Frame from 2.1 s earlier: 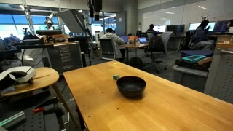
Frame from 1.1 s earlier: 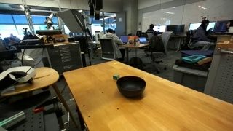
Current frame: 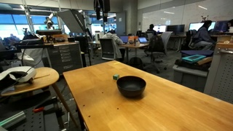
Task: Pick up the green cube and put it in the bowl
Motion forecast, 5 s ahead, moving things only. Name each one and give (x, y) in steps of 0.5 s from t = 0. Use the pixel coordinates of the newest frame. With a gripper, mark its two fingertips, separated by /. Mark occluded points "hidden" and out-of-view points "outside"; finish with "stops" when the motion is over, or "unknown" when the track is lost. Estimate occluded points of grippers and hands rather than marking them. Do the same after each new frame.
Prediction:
gripper: (106, 22)/(99, 20) (119, 27)/(111, 26) (127, 35)/(118, 35) (130, 46)/(121, 46) (131, 54)/(122, 52) (131, 58)/(123, 56) (130, 59)/(122, 56) (129, 63)/(121, 60) (125, 71)/(117, 68) (123, 76)/(115, 72) (121, 78)/(113, 74)

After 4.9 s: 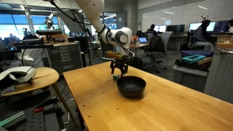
green cube: (116, 77) (116, 77) (116, 78) (117, 76) (119, 72) (125, 67) (132, 66) (137, 69) (139, 75) (138, 80) (133, 83)
gripper: (121, 78)/(113, 74) (118, 79)/(112, 77) (117, 79)/(113, 77) (119, 78)/(114, 76) (120, 74)/(116, 72) (126, 69)/(122, 67) (131, 68)/(128, 66) (135, 72)/(132, 69) (136, 77)/(134, 73) (134, 84)/(133, 80) (135, 87)/(134, 80)

